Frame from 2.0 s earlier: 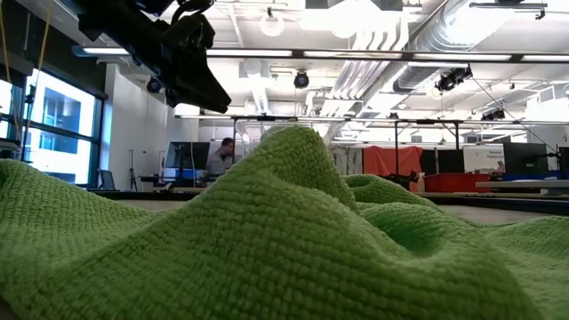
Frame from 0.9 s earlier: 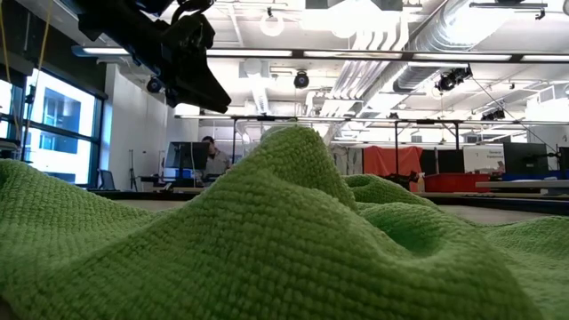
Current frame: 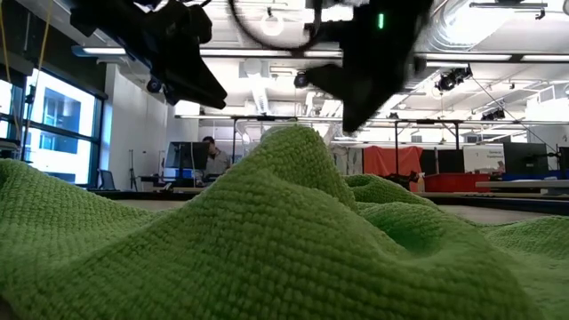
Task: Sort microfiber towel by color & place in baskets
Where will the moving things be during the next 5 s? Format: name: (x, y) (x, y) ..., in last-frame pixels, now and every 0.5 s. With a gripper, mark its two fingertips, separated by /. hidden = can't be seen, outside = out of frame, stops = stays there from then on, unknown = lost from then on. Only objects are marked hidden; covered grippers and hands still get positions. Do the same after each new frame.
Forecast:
green microfiber towel: (281, 236) (281, 236) (281, 236) (281, 236) (281, 236) (281, 236) (281, 236) (289, 226) (303, 208) (299, 140) (281, 66)
left gripper: (227, 95)/(223, 107) (222, 87)/(220, 100) (223, 84)/(221, 98) (228, 93)/(225, 108) (230, 94)/(227, 109) (239, 121)/(240, 126) (250, 154)/(256, 147) (261, 150)/(269, 141) (273, 122)/(280, 117) (275, 63)/(281, 62) (268, 14)/(275, 14)
right gripper: (348, 132)/(305, 76) (325, 162)/(318, 142) (395, 99)/(397, 104) (415, 82)/(418, 86) (436, 72)/(439, 77) (442, 78)/(445, 83) (446, 85)/(448, 90) stops

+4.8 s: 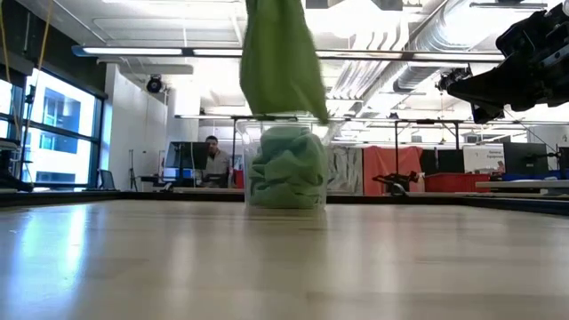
green microfiber towel: (281, 55) (282, 82) (283, 110) (285, 136) (287, 155) (289, 159) (288, 153) stops
left gripper: (267, 0)/(274, 0) (271, 36)/(278, 36) (275, 72)/(281, 71) (277, 112)/(284, 110) (276, 153)/(285, 151) (278, 162)/(288, 159) (278, 133)/(289, 131) (270, 86)/(267, 91) (216, 73)/(212, 78) (179, 76)/(175, 82) (153, 55)/(149, 60)

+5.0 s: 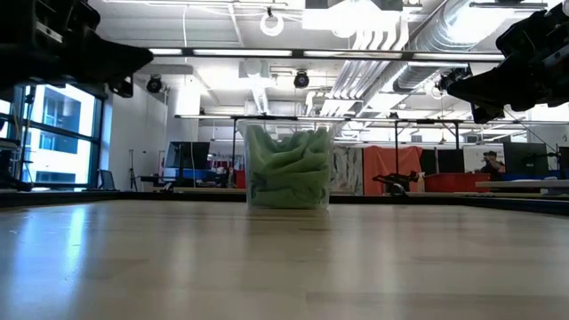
left gripper: (153, 55)/(149, 60) (153, 83)/(149, 88) (148, 78)/(145, 83) (144, 73)/(141, 79) (140, 68)/(137, 74) stops

